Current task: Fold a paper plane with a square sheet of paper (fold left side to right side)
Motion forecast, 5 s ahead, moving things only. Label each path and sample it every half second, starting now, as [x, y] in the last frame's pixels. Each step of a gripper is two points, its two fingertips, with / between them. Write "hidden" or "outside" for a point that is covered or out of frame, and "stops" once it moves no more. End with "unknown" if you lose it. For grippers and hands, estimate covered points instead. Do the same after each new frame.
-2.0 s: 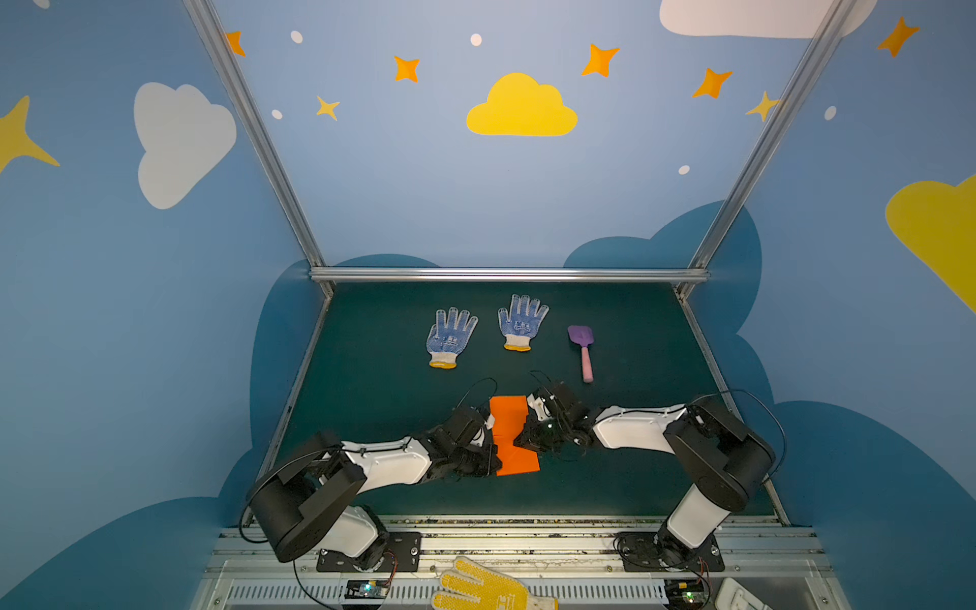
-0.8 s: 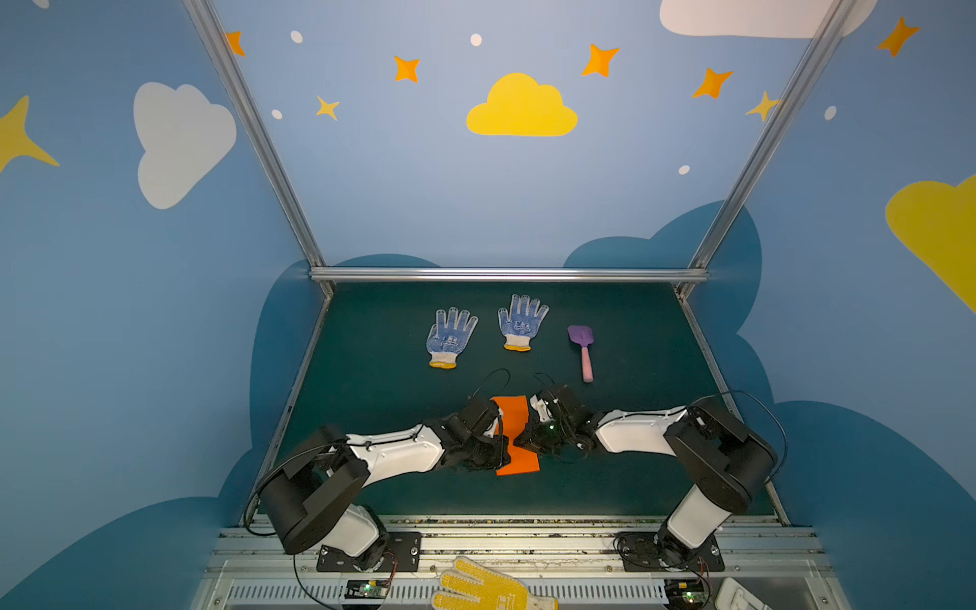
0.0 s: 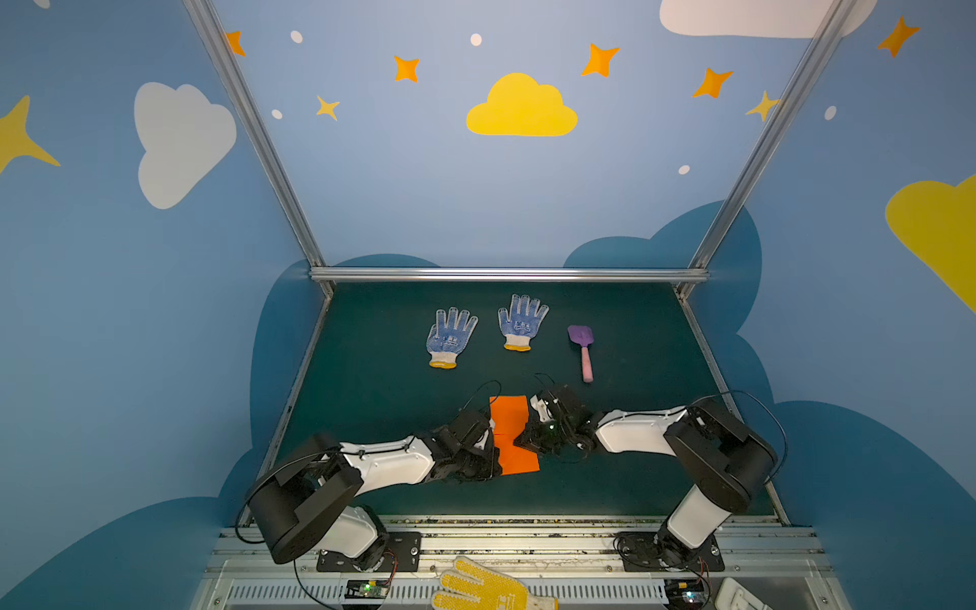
orange paper sheet: [514, 435] [514, 435] [514, 435] [514, 435] [514, 435] [514, 435] [514, 435] [514, 435] [515, 434] [526, 428] [561, 415]
robot's left gripper: [501, 473]/[501, 473] [495, 473]/[495, 473] [507, 448]/[507, 448] [509, 447]/[509, 447] [508, 446]/[508, 446] [500, 437]/[501, 437] [502, 438]/[502, 438] [503, 438]/[503, 438] [503, 438]/[503, 438] [496, 427]/[505, 428] [458, 373]/[492, 370]
robot's right gripper: [516, 443]/[516, 443] [516, 443]/[516, 443] [516, 443]/[516, 443] [531, 435]/[531, 435] [550, 443]/[557, 447] [537, 459]/[549, 464] [526, 461]/[538, 468] [523, 455]/[534, 462] [527, 438]/[530, 440] [536, 434]/[536, 434] [570, 408]/[570, 408]

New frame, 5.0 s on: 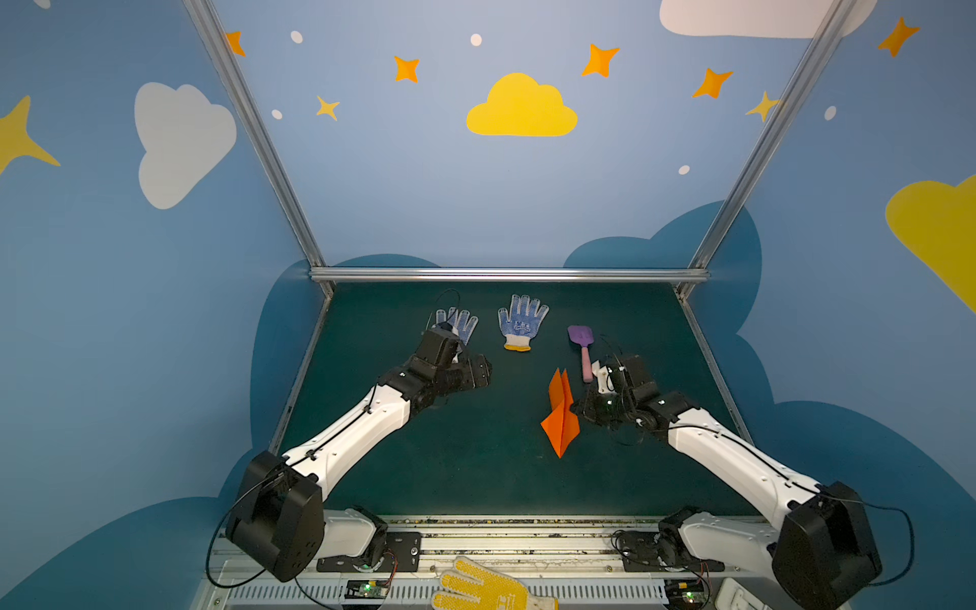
orange paper sheet: [561, 415] [580, 426] [580, 440] [577, 437] [561, 430] [527, 416] stops
robot's left gripper: [458, 373]/[492, 370] [441, 377]/[476, 371] [444, 380]/[478, 373] [447, 384]/[481, 377] [448, 392]/[482, 387] [449, 394]/[483, 388] [457, 404]/[489, 398] [462, 398]/[494, 392] [462, 398]/[494, 391] [468, 402]/[498, 394] [477, 412]/[506, 404]
robot's right gripper: [570, 408]/[570, 408] [586, 420]/[586, 420] [558, 431]/[577, 433] [588, 434]/[605, 444] [574, 428]/[583, 435] [536, 415]/[546, 420] [547, 391]/[558, 397] [534, 386]/[544, 392] [534, 386]/[542, 389] [533, 410]/[533, 410] [533, 409]/[533, 409]

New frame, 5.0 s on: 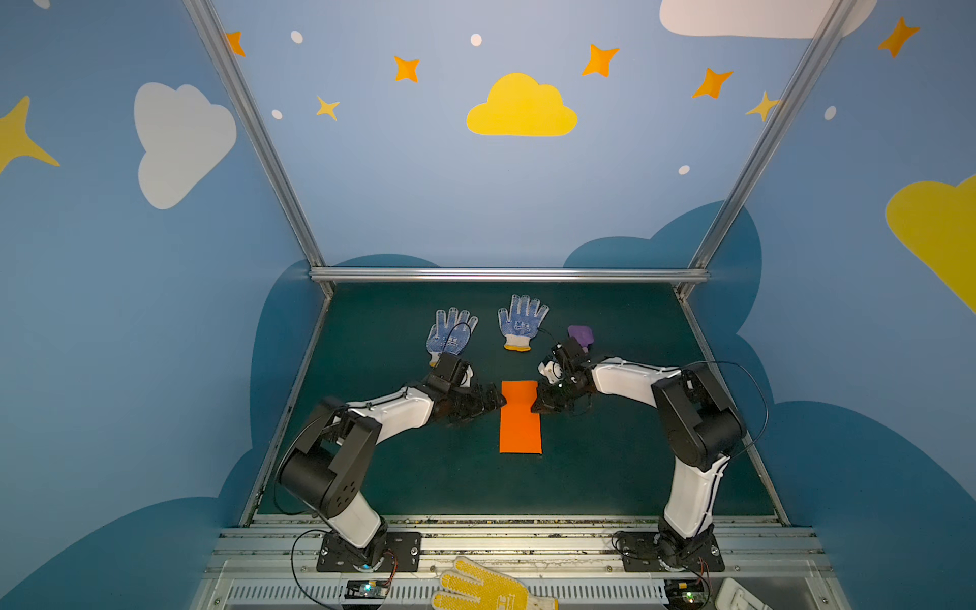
robot's left gripper: [477, 412]/[506, 404] [493, 415]/[520, 408] [504, 410]/[529, 404] [508, 410]/[533, 405] [493, 415]/[521, 410] [489, 420]/[518, 414] [490, 422]/[519, 416] [501, 424]/[528, 420] [508, 420]/[534, 416] [507, 413]/[526, 408] [512, 409]/[521, 407]
robot's right gripper: [533, 409]/[533, 409] [534, 409]/[534, 409] [534, 409]/[534, 409] [534, 410]/[534, 410] [533, 410]/[533, 410] [534, 427]/[534, 427] [538, 433]/[538, 433] stops

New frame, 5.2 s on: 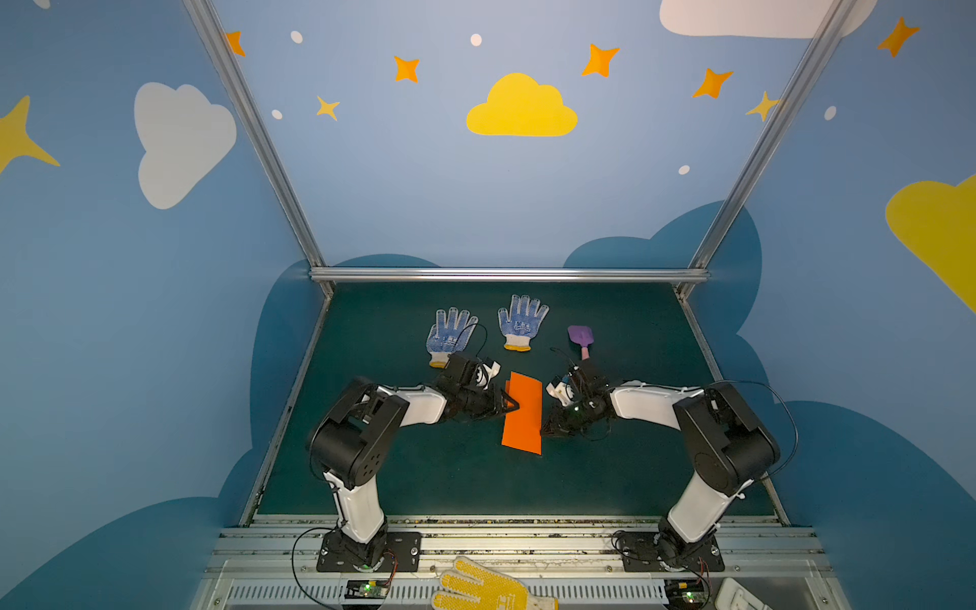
orange paper sheet: [523, 413] [522, 417] [518, 424] [517, 426] stops
robot's left gripper: [514, 409]/[519, 407] [513, 415]/[513, 415] [507, 427]/[507, 427] [506, 429]/[506, 429] [506, 429]/[506, 429] [506, 430]/[506, 430] [503, 432]/[506, 430] [486, 407]/[501, 398] [499, 395]/[515, 384] [511, 403]/[519, 398] [511, 408]/[514, 407]
robot's right gripper: [543, 433]/[543, 433] [532, 424]/[541, 423] [506, 458]/[525, 444] [499, 453]/[517, 439] [505, 448]/[512, 443] [507, 449]/[513, 444] [509, 448]/[509, 448] [509, 450]/[509, 450] [510, 459]/[510, 459] [509, 460]/[509, 460] [512, 451]/[512, 451]

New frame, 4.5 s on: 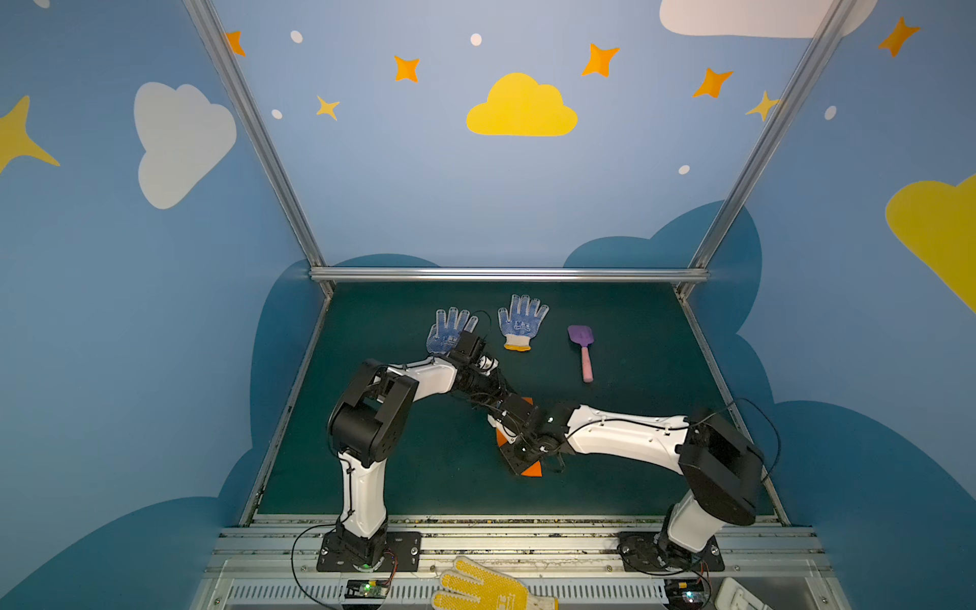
robot's left gripper: [511, 403]/[519, 398] [511, 408]/[514, 407] [511, 409]/[513, 407] [511, 409]/[513, 408] [511, 409]/[512, 408] [511, 409]/[512, 408] [511, 409]/[512, 408] [509, 406]/[511, 404] [516, 431]/[516, 431] [514, 439]/[514, 439] [513, 442]/[513, 442]
robot's right gripper: [509, 460]/[509, 460] [512, 451]/[512, 451] [519, 442]/[519, 442] stops

